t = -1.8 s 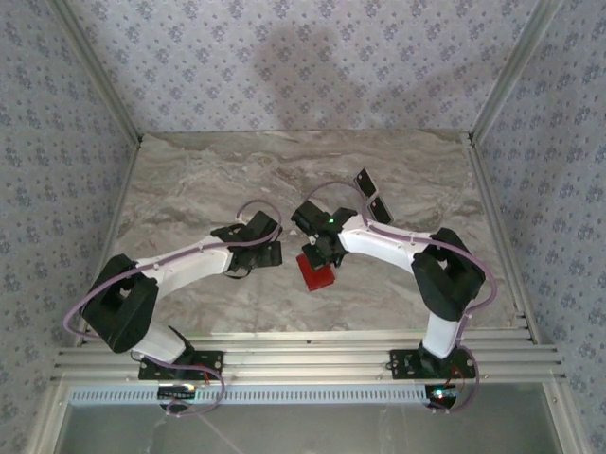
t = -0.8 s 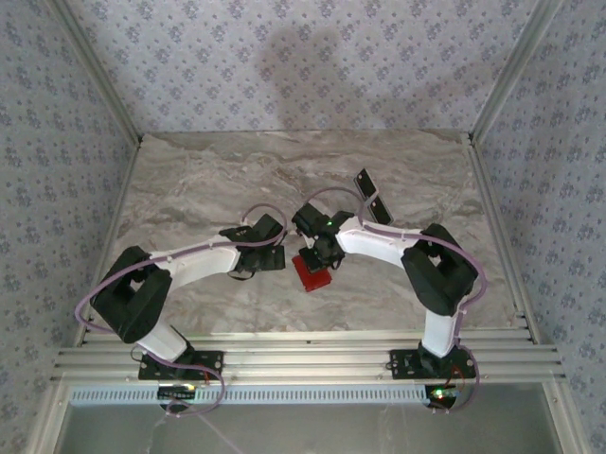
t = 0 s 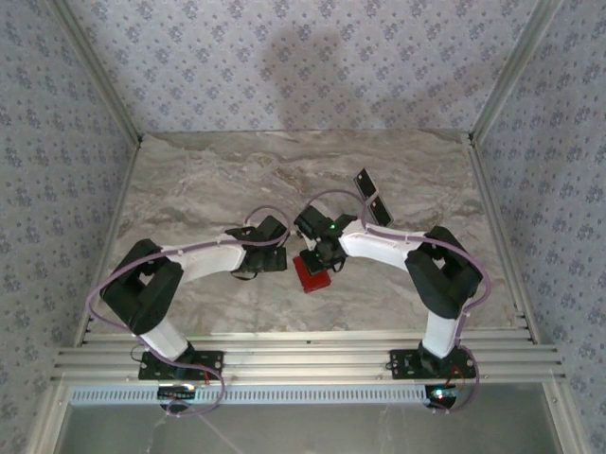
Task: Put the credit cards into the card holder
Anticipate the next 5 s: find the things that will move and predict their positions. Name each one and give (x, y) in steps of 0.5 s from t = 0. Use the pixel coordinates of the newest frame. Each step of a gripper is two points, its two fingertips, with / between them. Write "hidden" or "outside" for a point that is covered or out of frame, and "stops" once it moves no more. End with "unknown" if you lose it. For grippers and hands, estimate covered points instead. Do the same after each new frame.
robot's left gripper: (244, 263)/(276, 261) (242, 263)/(274, 259) (237, 274)/(270, 272) (265, 275)/(297, 284) (272, 273)/(303, 284) (273, 273)/(304, 284) (268, 275)/(299, 285) stops

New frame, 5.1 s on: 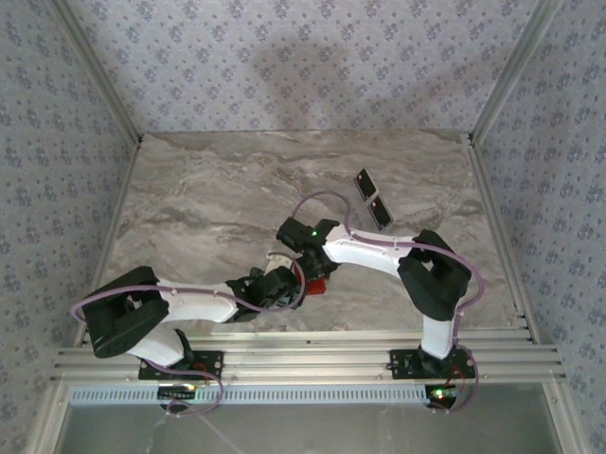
robot's right gripper: (313, 273)/(324, 268) (316, 274)/(321, 272) (319, 270)/(320, 270) (313, 270)/(313, 270) (310, 272)/(311, 272) (313, 277)/(314, 277) (314, 276)/(315, 276) (315, 276)/(315, 276) (313, 275)/(315, 275) (311, 271)/(317, 271) (315, 262)/(321, 262)

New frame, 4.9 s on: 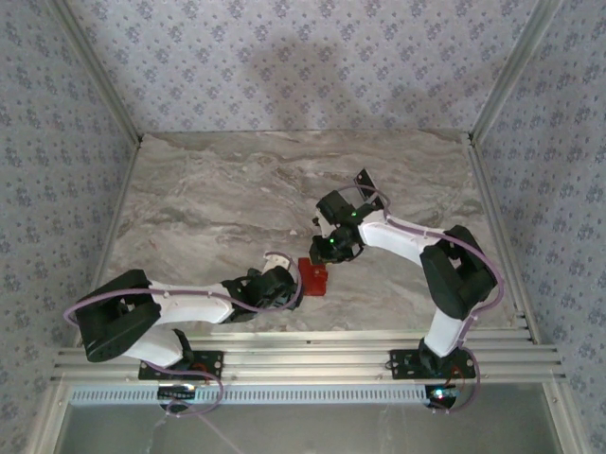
robot's left gripper: (266, 276)/(297, 286) (266, 276)/(297, 286) (266, 276)/(297, 286) (266, 276)/(297, 286) (265, 276)/(296, 286) (258, 271)/(290, 279) (236, 271)/(270, 272) (233, 274)/(267, 276) (238, 272)/(272, 277) stops
robot's right gripper: (314, 262)/(320, 262) (319, 268)/(320, 268) (318, 270)/(319, 270) (316, 271)/(317, 271) (315, 272)/(316, 271) (318, 273)/(319, 273) (318, 273)/(319, 273) (319, 271)/(320, 271) (320, 273)/(321, 274) (321, 271)/(322, 271) (325, 271)/(326, 271)

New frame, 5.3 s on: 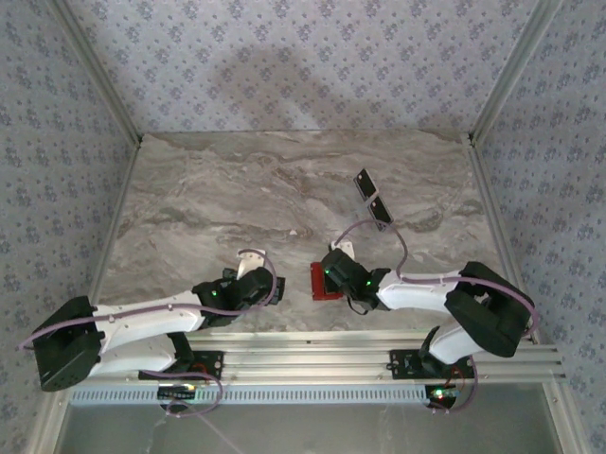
red card holder: (326, 281) (335, 284) (340, 286) (340, 286) (340, 286) (340, 286) (339, 286) (338, 287) (337, 288) stops
robot's left gripper: (243, 273)/(276, 278) (243, 273)/(277, 278) (249, 271)/(282, 277) (248, 267)/(281, 272) (252, 269)/(285, 275) (253, 269)/(286, 274) (253, 269)/(286, 274) (253, 269)/(286, 274) (255, 270)/(287, 276) (266, 265)/(298, 275) (270, 268)/(301, 280)
robot's right gripper: (332, 273)/(333, 273) (340, 276)/(341, 276) (347, 277)/(361, 276) (359, 287)/(366, 288) (354, 277)/(356, 277) (350, 277)/(351, 277) (344, 281)/(345, 281) (344, 283)/(344, 283) (345, 282)/(345, 282) (345, 269)/(358, 272) (342, 277)/(353, 280)

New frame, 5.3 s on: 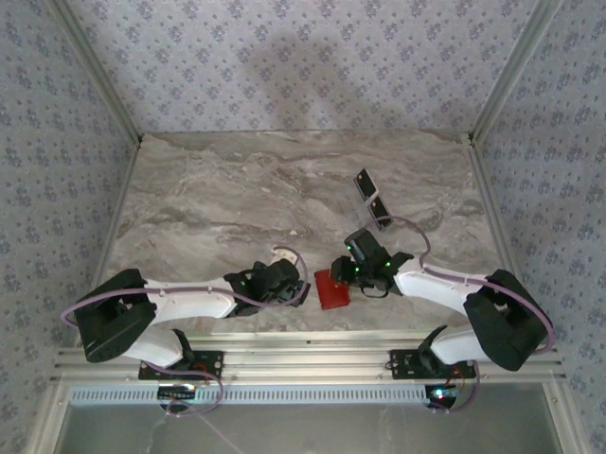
robot's left gripper: (272, 270)/(302, 284) (277, 256)/(308, 259) (283, 269)/(314, 273) stops
robot's right gripper: (334, 272)/(345, 275) (336, 275)/(351, 275) (340, 279)/(354, 278) (337, 283)/(350, 281) (331, 281)/(343, 277) (334, 285)/(342, 282) (338, 283)/(339, 283) (338, 283)/(338, 282) (335, 286)/(335, 285) (335, 288)/(336, 288) (337, 282)/(338, 283)

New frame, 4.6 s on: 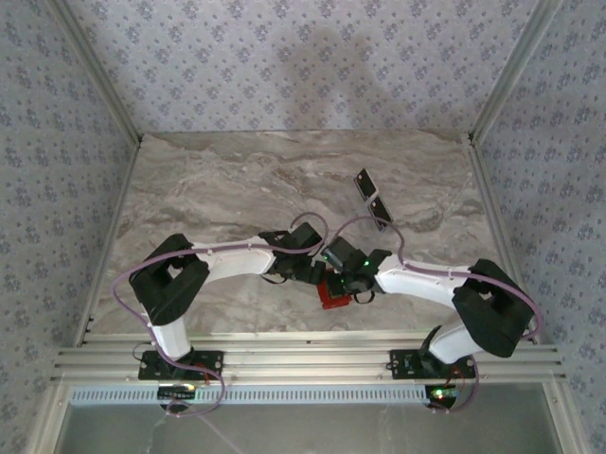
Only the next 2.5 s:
robot's left gripper: (285, 268)/(316, 275) (285, 269)/(316, 275) (284, 268)/(316, 275) (257, 230)/(291, 234) (150, 225)/(187, 217) (171, 223)/(203, 220)
robot's right gripper: (335, 286)/(336, 286) (337, 284)/(338, 284) (328, 279)/(340, 280) (343, 211)/(372, 217) (429, 207)/(462, 223) (416, 224)/(448, 232)

